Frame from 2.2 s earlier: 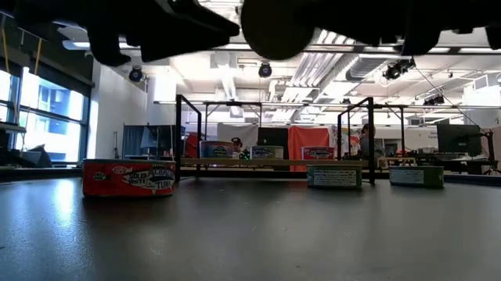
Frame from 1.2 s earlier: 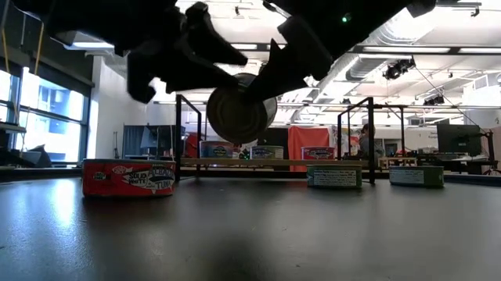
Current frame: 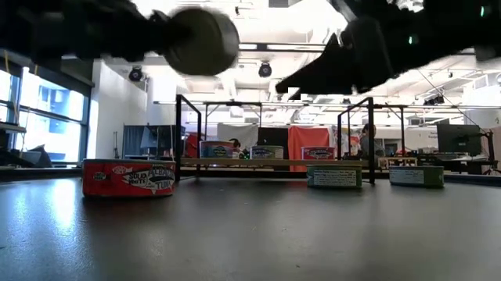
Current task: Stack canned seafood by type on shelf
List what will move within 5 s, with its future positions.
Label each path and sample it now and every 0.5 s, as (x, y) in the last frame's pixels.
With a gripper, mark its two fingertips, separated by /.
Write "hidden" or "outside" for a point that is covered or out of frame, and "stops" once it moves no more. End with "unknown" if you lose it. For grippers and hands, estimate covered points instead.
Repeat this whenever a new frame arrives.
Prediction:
blue tuna can: (201, 41) (202, 56) (206, 73) (216, 96) (213, 115) (211, 133) (209, 148) stops
left gripper: (191, 33)/(193, 30) (194, 48)/(194, 44) (196, 65)/(195, 61) (194, 84)/(191, 77) (187, 72)/(186, 65) (180, 60)/(180, 53) (170, 52)/(171, 47) (153, 74)/(156, 70) (157, 113)/(161, 103) (177, 72)/(174, 56) (179, 60)/(173, 43)
right gripper: (276, 89)/(279, 84) (233, 76)/(238, 71) (203, 71)/(210, 65) (220, 95)/(224, 87) (214, 112)/(219, 106) (208, 130)/(213, 125) (210, 139)/(216, 135) (252, 114)/(256, 111) (317, 101)/(320, 96) (390, 140)/(395, 137) (408, 169)/(414, 165)

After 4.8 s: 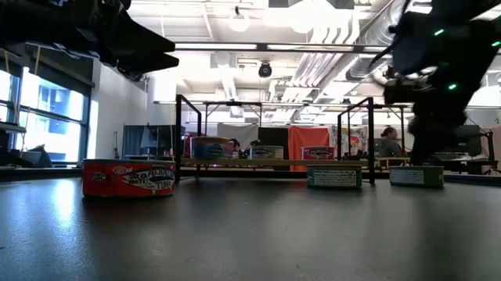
green tuna can: (416, 176) (412, 177) (411, 180) (381, 180) (229, 180) (209, 179) (208, 178) (187, 176) (190, 176) (205, 174) (226, 162)
red tuna can: (128, 179) (128, 179) (128, 179) (126, 179) (116, 179) stops
green tuna can: (334, 177) (334, 177) (334, 177) (333, 177) (329, 176) (324, 176) (312, 176) (330, 177) stops
left gripper: (179, 62)/(175, 47) (178, 58)/(171, 38) (178, 57)/(169, 36) (177, 57)/(167, 36) (175, 55)/(158, 36) (176, 119)/(181, 93) (199, 158)/(209, 154) (208, 126)/(213, 122) (200, 154)/(206, 149) (205, 167)/(211, 161) (223, 144)/(228, 140)
right gripper: (412, 165)/(418, 162) (401, 160)/(405, 155) (399, 116)/(397, 111) (430, 163)/(436, 160) (335, 118)/(339, 115) (266, 141)/(269, 136) (251, 169)/(249, 161) (294, 167)/(291, 161) (275, 126)/(272, 120) (261, 116)/(258, 108) (256, 140)/(250, 125)

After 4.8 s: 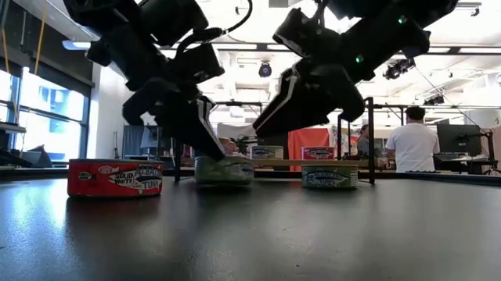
green tuna can: (225, 172) (229, 148) (223, 156) (237, 152) (252, 147) (266, 143) (264, 147) (262, 151) (266, 152) (269, 152) (270, 152)
left gripper: (219, 160)/(225, 155) (229, 120)/(234, 116) (235, 115)/(239, 109) (214, 111)/(218, 106) (193, 108)/(197, 103) (172, 105)/(176, 100) stops
right gripper: (258, 136)/(253, 126) (254, 147)/(246, 122) (240, 154)/(240, 135) (249, 152)/(252, 135) (259, 150)/(264, 134) (268, 148)/(276, 133) (268, 144)/(274, 135) (268, 140)/(272, 137) (263, 134)/(266, 131) (258, 128)/(261, 125) (272, 143)/(276, 141)

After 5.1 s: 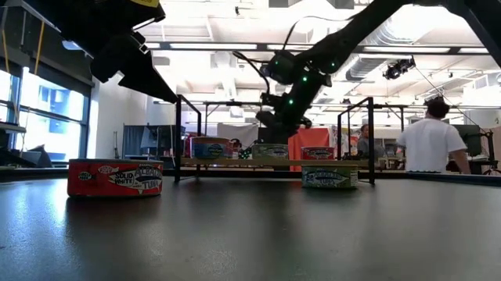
red tuna can: (115, 179) (115, 179) (115, 179) (158, 178) (228, 177) (239, 175) (242, 169) (245, 163) (246, 157) (245, 156) (263, 152)
left gripper: (174, 103)/(178, 98) (174, 103)/(178, 98) (117, 122)/(121, 117) (118, 150)/(123, 145) (183, 161)/(188, 155) (208, 138)/(213, 131) (221, 137)/(227, 130) (234, 136)/(240, 129) (243, 128)/(249, 122) (251, 120)/(256, 113) (244, 116)/(248, 110)
right gripper: (276, 148)/(280, 145) (287, 129)/(290, 126) (258, 117)/(257, 112) (245, 115)/(241, 109) (250, 123)/(246, 117) (259, 124)/(253, 119) (280, 124)/(271, 120) (302, 125)/(289, 121) (292, 133)/(280, 119) (274, 164)/(274, 136) (279, 170)/(284, 140)

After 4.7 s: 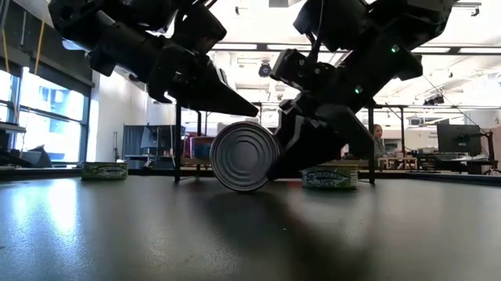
red tuna can: (245, 156) (274, 149) (304, 143) (328, 138) (330, 145) (333, 152) stops
left gripper: (254, 116)/(258, 110) (237, 116)/(241, 110) (219, 116)/(223, 111) (204, 116)/(209, 111) stops
right gripper: (267, 176)/(272, 143) (287, 166)/(292, 138) (308, 155)/(313, 133) (325, 146)/(330, 130) (328, 148)/(335, 136) (334, 150)/(339, 145) (335, 146)/(339, 141) (332, 144)/(335, 140) (325, 144)/(328, 140) (317, 144)/(321, 140) (314, 141)/(317, 137)

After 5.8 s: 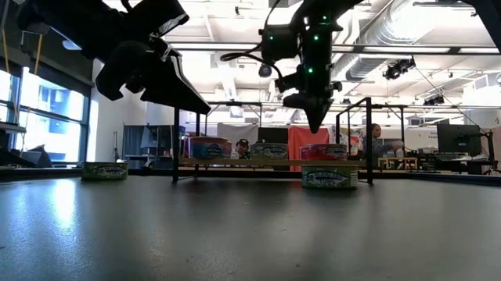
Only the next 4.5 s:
left gripper: (206, 114)/(211, 109) (205, 115)/(210, 109) (206, 114)/(211, 109) (162, 114)/(166, 109) (124, 123)/(130, 118) outside (95, 102)/(101, 98) (111, 140)/(115, 137) (103, 167)/(107, 162) (104, 170)/(108, 165)
right gripper: (313, 133)/(316, 131) (319, 147)/(323, 144) (315, 134)/(318, 131) (280, 134)/(279, 129) (266, 128)/(262, 123) (283, 128)/(279, 124) (323, 119)/(318, 115) (338, 124)/(334, 119) stops

